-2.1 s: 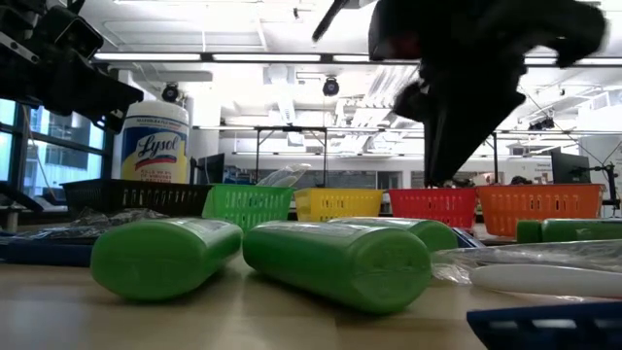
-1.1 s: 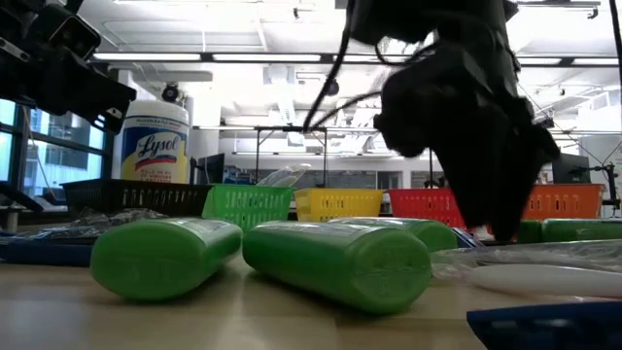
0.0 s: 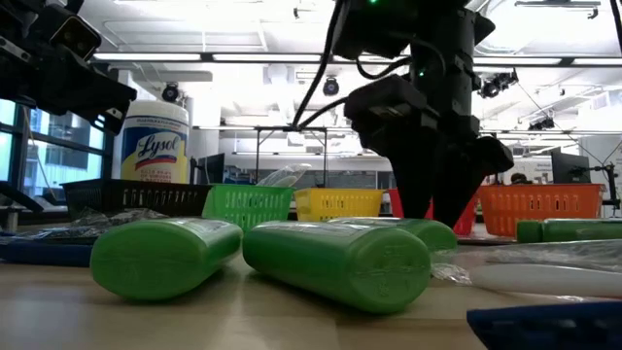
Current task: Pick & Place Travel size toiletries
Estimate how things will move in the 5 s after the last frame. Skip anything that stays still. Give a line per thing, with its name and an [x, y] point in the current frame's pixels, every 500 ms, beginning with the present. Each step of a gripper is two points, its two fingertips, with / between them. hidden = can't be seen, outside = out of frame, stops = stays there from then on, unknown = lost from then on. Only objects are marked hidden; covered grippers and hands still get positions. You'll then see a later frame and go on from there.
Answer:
wrapped blue toothbrush: hidden hidden [453, 227] [455, 231] [457, 236] [431, 218] [359, 177] [268, 128] [184, 98] [145, 138] [147, 163]
robot's left gripper: [131, 99]/[131, 99] [131, 99]/[131, 99] [131, 99]/[131, 99] [131, 99]/[131, 99] [131, 98]/[131, 98] [130, 98]/[130, 98] [132, 55]/[132, 55] outside outside stops
robot's right gripper: [411, 226]/[436, 234] [414, 241]/[426, 245] [432, 247]/[421, 242] [420, 247]/[428, 244] [442, 251]/[443, 246] [431, 243]/[430, 242] [344, 149]/[344, 150] [252, 73]/[252, 76] [165, 77]/[167, 79] [140, 132]/[142, 134] [142, 165]/[144, 165]

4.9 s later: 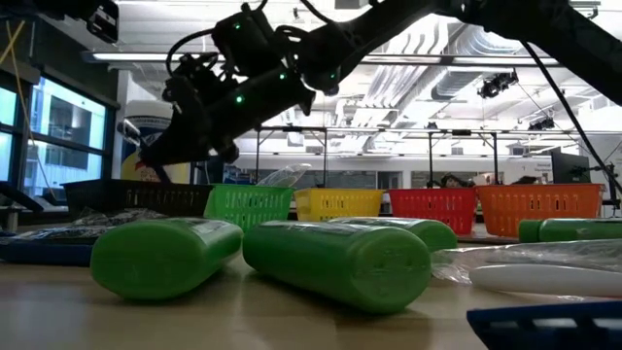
wrapped blue toothbrush: [148, 160] [142, 173] [140, 177] hidden hidden hidden hidden hidden hidden hidden hidden
robot's left gripper: outside outside outside outside outside [127, 5]/[127, 5] [138, 17]/[138, 17] [144, 60]/[144, 60] [162, 77]/[162, 77] [185, 96]/[185, 96] [188, 80]/[188, 80]
robot's right gripper: [144, 154]/[145, 155] [141, 178]/[143, 178] [132, 180]/[139, 181] [144, 84]/[151, 92] outside outside outside [501, 7]/[500, 7] [495, 21]/[495, 21] [492, 30]/[492, 31] [497, 43]/[497, 43]

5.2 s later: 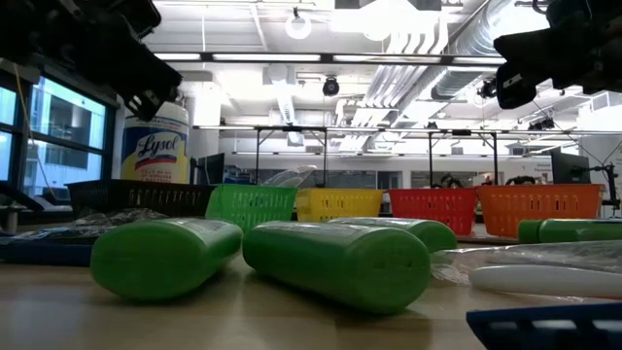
robot's left gripper: [177, 72]/[177, 72] [129, 48]/[129, 48] outside outside outside [132, 12]/[124, 6] [131, 56]/[123, 52] [163, 22]/[160, 18] [236, 100]/[232, 97] [318, 159]/[305, 164] [311, 189]/[282, 195]
robot's right gripper: [495, 44]/[495, 44] [495, 44]/[495, 44] [495, 52]/[495, 52] [495, 52]/[495, 52] [495, 52]/[495, 52] [495, 52]/[495, 52] [495, 52]/[495, 52] [500, 49]/[499, 49] [498, 50]/[498, 50] [499, 51]/[499, 51] [508, 70]/[508, 70]

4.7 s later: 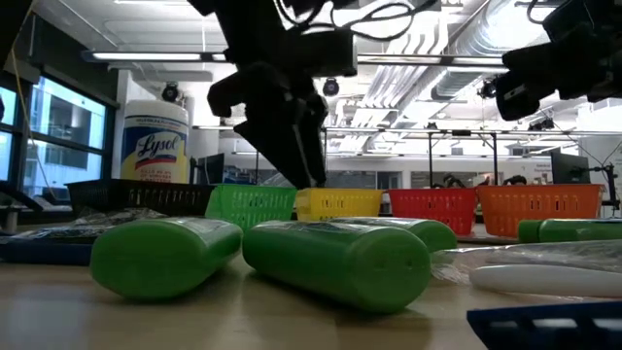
black comb: hidden hidden hidden hidden hidden hidden hidden hidden [337, 58] [246, 19] [203, 16]
robot's left gripper: [316, 171]/[300, 176] [316, 211]/[288, 223] [311, 225]/[281, 240] [307, 234]/[284, 238] [292, 256]/[276, 260] [290, 253]/[289, 253] [297, 218]/[297, 218] [312, 192]/[312, 192] [303, 63]/[303, 63] outside [201, 19]/[201, 19]
robot's right gripper: [505, 59]/[504, 60] [508, 70]/[508, 70] [506, 73]/[506, 73] [506, 72]/[506, 73] [506, 72]/[506, 73] [506, 73]/[506, 73] [506, 73]/[506, 73] [506, 73]/[506, 74] [507, 75]/[507, 75] stops

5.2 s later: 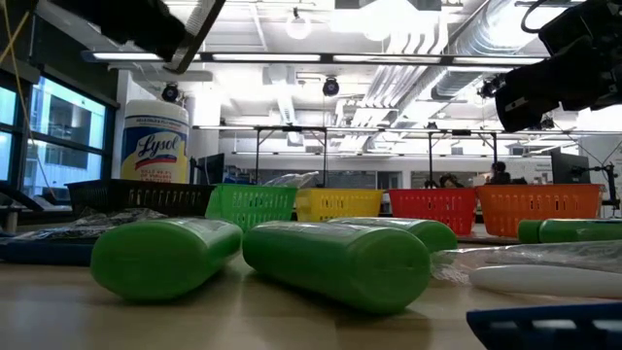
black comb: [198, 23] [205, 14] [283, 10] [343, 33] [402, 57] [444, 91] [450, 130] [442, 155] [437, 176] [440, 183] [440, 182]
robot's left gripper: [195, 39]/[195, 39] [207, 31]/[207, 31] [290, 9]/[290, 9] [357, 40]/[357, 40] [394, 64]/[394, 64] [416, 117]/[416, 117] [431, 145]/[431, 145] [421, 159]/[421, 159] [418, 182]/[418, 182] [416, 193]/[416, 193] [419, 188]/[419, 188]
robot's right gripper: [507, 79]/[506, 79] [507, 81]/[507, 81] [508, 79]/[507, 79] [513, 84]/[513, 84] [519, 81]/[518, 81] [522, 80]/[521, 80] [521, 78]/[521, 78] [526, 76]/[526, 76] [527, 70]/[527, 70] stops

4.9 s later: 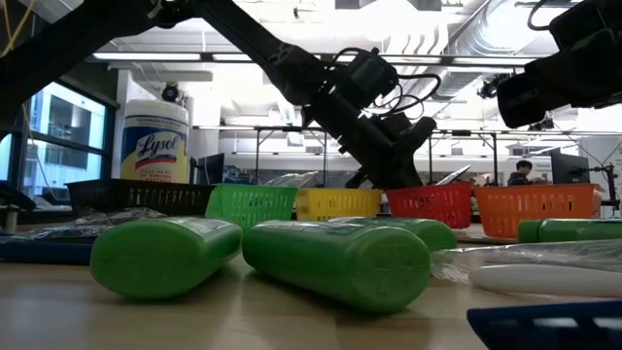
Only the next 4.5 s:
robot's left gripper: [418, 191]/[418, 191] [420, 168]/[420, 168] [411, 174]/[411, 174] [411, 188]/[411, 188] [411, 189]/[411, 189] [411, 194]/[411, 194] [410, 200]/[410, 200] [411, 199]/[411, 199] [412, 199]/[418, 196] [410, 200]/[423, 195]

